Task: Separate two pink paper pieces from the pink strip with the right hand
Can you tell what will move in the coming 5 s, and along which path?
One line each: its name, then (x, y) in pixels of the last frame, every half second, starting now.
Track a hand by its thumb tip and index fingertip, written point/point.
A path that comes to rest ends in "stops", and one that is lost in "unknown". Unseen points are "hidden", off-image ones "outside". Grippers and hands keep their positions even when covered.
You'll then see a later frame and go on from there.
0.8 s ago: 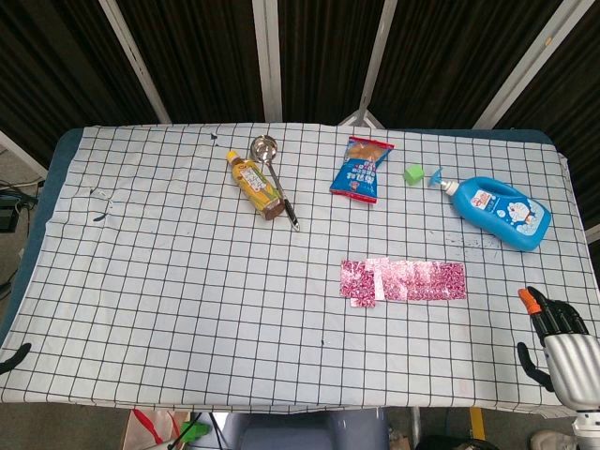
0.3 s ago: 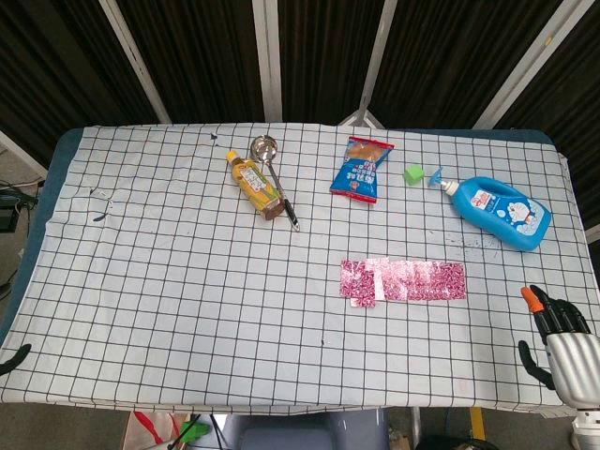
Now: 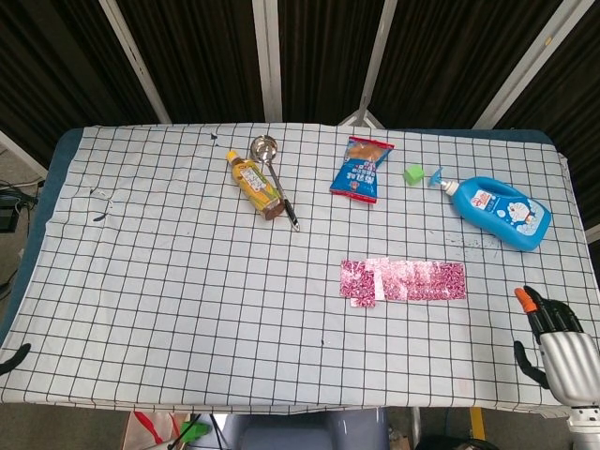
pink patterned paper card: (352, 279) (352, 279) (352, 279) (352, 279) (352, 279) (351, 280) (337, 281) (326, 283) (320, 284) stops
right robot hand: (517, 342)/(517, 290) (472, 323)/(463, 276) (421, 307)/(404, 271) (385, 306)/(366, 278) (374, 310)/(355, 282) (367, 311)/(352, 285) (356, 312)/(338, 286) (349, 309)/(330, 281) (355, 307)/(336, 278) (374, 308)/(356, 280) (378, 313)/(362, 286)

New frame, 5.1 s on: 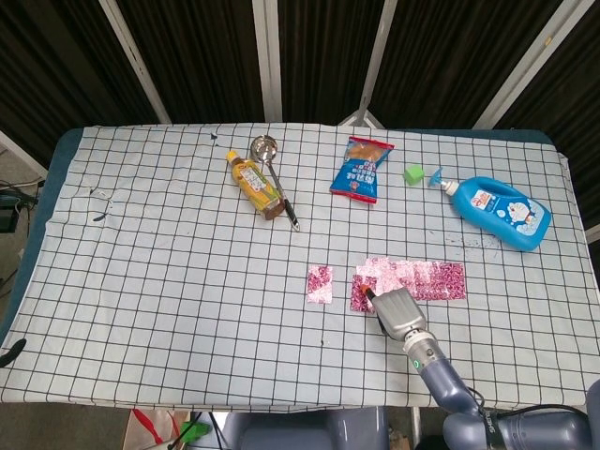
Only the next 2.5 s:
pink patterned paper card: (364, 293) (363, 309) (364, 325) stops
right robot hand: (379, 314)/(363, 287) (382, 331)/(363, 303) (383, 346)/(364, 318) (378, 329)/(358, 301) (451, 318)/(441, 274) (518, 335)/(518, 284)

